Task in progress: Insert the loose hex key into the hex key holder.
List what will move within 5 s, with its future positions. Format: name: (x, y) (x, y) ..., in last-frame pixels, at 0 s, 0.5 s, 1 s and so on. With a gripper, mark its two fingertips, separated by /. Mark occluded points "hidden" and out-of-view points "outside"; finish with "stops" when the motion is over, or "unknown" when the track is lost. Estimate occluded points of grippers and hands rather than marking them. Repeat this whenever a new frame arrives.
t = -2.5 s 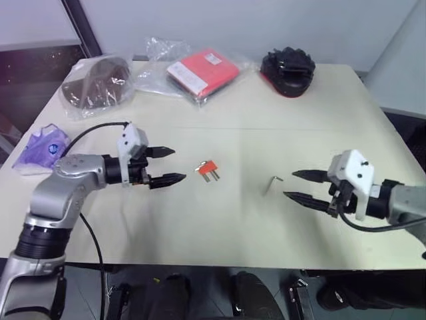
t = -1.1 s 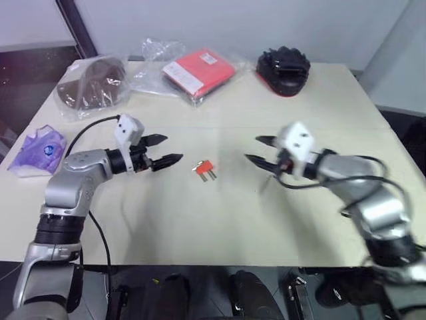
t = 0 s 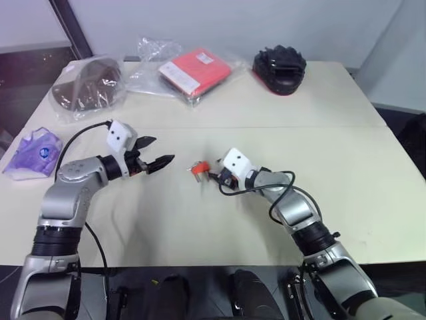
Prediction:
orange hex key holder: (200, 170) (194, 171) (192, 171) (190, 171) (187, 171) (204, 159) (214, 142) (209, 140) (211, 141) stops
left gripper: (157, 139)/(175, 155) (156, 141)/(175, 158) (157, 140)/(175, 157) (157, 139)/(176, 157) (157, 139)/(176, 157) (172, 138)/(188, 157) (206, 127)/(214, 147) (209, 127)/(220, 150) (217, 129)/(221, 144) (219, 135)/(222, 141) (218, 134)/(221, 140)
right gripper: (217, 161)/(206, 173) (208, 164)/(197, 178) (205, 162)/(194, 175) (200, 164)/(191, 178) (196, 166)/(190, 176) (212, 153)/(208, 164) (222, 136)/(224, 149) (218, 133)/(219, 146) (219, 133)/(221, 146) (222, 130)/(223, 147) (233, 138)/(229, 155)

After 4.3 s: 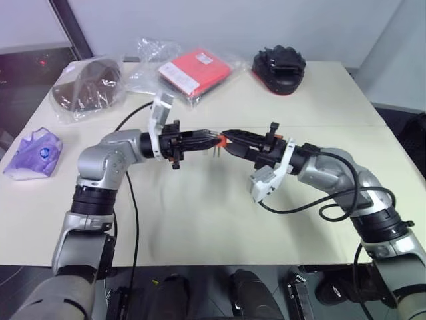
orange hex key holder: (214, 141) (215, 141) (212, 138) (209, 137) stops
silver hex key: hidden hidden hidden (266, 181) (266, 181) (266, 181) (266, 181) (266, 181) (266, 181) (266, 180) (260, 173)
right gripper: (221, 133)/(223, 146) (223, 126)/(222, 147) (247, 157)/(240, 167) (268, 180)/(255, 179) (268, 179)/(256, 169) (264, 179)/(249, 170) (260, 179)/(242, 172) (260, 182)/(242, 177) (261, 184)/(245, 181) (262, 180)/(254, 176) (258, 171)/(254, 168)

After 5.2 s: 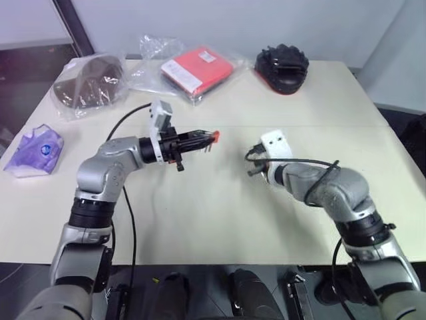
orange hex key holder: (207, 139) (220, 129) (219, 125) (218, 122) (218, 120) (218, 119) (218, 120) (219, 116) (228, 139) (249, 175) (245, 179)
silver hex key: (257, 168) (255, 64) (246, 73) (238, 83) (231, 89) (232, 90) (229, 95) (228, 115) (236, 137) (258, 175) (253, 180)
left gripper: (212, 134)/(215, 139) (224, 123)/(227, 127) (223, 119)/(226, 123) (222, 115)/(225, 120) (222, 113)/(226, 117) (222, 113)/(225, 117) (222, 113)/(226, 117) (222, 109)/(226, 113) (231, 132)/(234, 135) (252, 169)/(254, 171) (236, 166)/(241, 171)
right gripper: (255, 166)/(252, 163) (262, 49)/(256, 51) (252, 61)/(247, 63) (241, 72)/(237, 74) (233, 80)/(228, 82) (234, 81)/(230, 83) (232, 85)/(227, 88) (239, 99)/(216, 109) (291, 146)/(268, 156) (315, 153)/(289, 161) (311, 162)/(288, 171)

